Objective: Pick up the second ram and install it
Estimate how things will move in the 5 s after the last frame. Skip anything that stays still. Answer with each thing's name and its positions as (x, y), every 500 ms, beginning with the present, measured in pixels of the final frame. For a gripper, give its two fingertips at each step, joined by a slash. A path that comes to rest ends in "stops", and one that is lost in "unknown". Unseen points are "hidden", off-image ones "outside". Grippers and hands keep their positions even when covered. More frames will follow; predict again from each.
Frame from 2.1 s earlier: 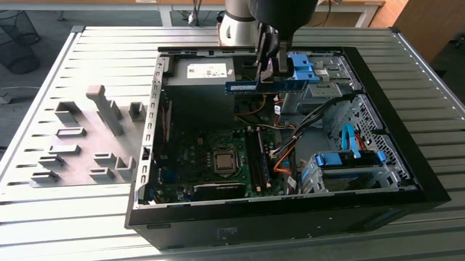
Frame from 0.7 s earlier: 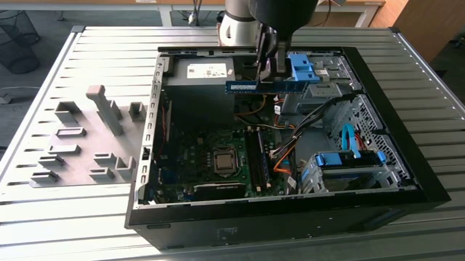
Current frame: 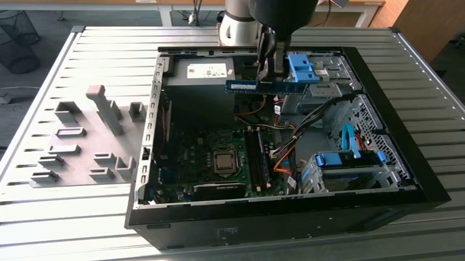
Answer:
blue RAM stick: (266, 87) (266, 88) (267, 88) (267, 88) (268, 89) (268, 90) (269, 91) (269, 92) stops

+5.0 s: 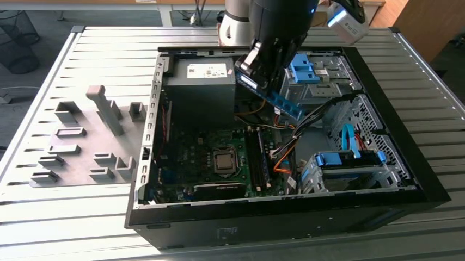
blue RAM stick: (270, 96) (270, 97) (270, 99) (269, 101) (269, 103) (269, 106) (268, 108) (266, 109) (265, 111) stops
gripper: (264, 96)/(263, 97) (265, 97)/(263, 98) (265, 98)/(263, 99) (265, 99)/(263, 100) (266, 101)/(263, 101) (266, 102)/(263, 102) (266, 103)/(264, 103) (266, 104)/(264, 105) (265, 105)/(262, 105) stops

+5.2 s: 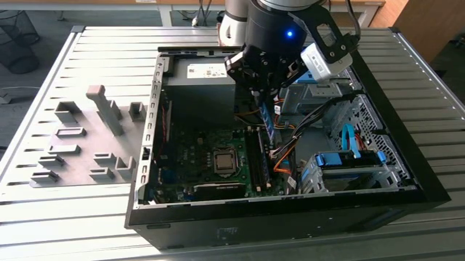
blue RAM stick: (263, 112) (261, 113) (261, 114) (260, 115) (259, 120) (258, 123) stops
gripper: (261, 106)/(259, 107) (259, 107)/(256, 107) (258, 107)/(256, 107) (258, 107)/(256, 107) (257, 113)/(255, 113) (257, 114)/(254, 115) stops

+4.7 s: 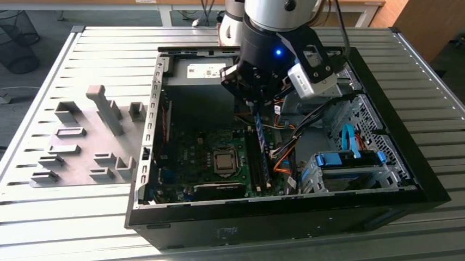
blue RAM stick: (257, 125) (257, 127) (257, 130) (257, 133) (257, 135) (256, 138) (255, 140) stops
gripper: (257, 116)/(254, 116) (256, 118)/(254, 118) (256, 121)/(254, 121) (256, 124)/(254, 124) (255, 127)/(253, 127) (255, 130)/(253, 130) (254, 132)/(252, 132) stops

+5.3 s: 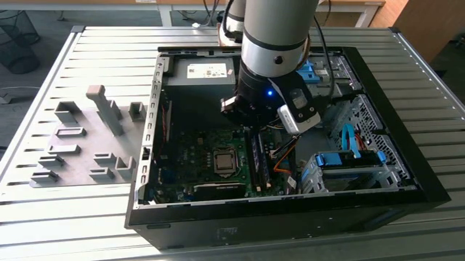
blue RAM stick: (255, 144) (255, 147) (255, 149) (256, 151) (255, 152) stops
gripper: (254, 137)/(252, 137) (254, 140)/(252, 141) (255, 143)/(253, 143) (255, 146)/(253, 146) (255, 147)/(253, 147) (255, 149)/(253, 149) stops

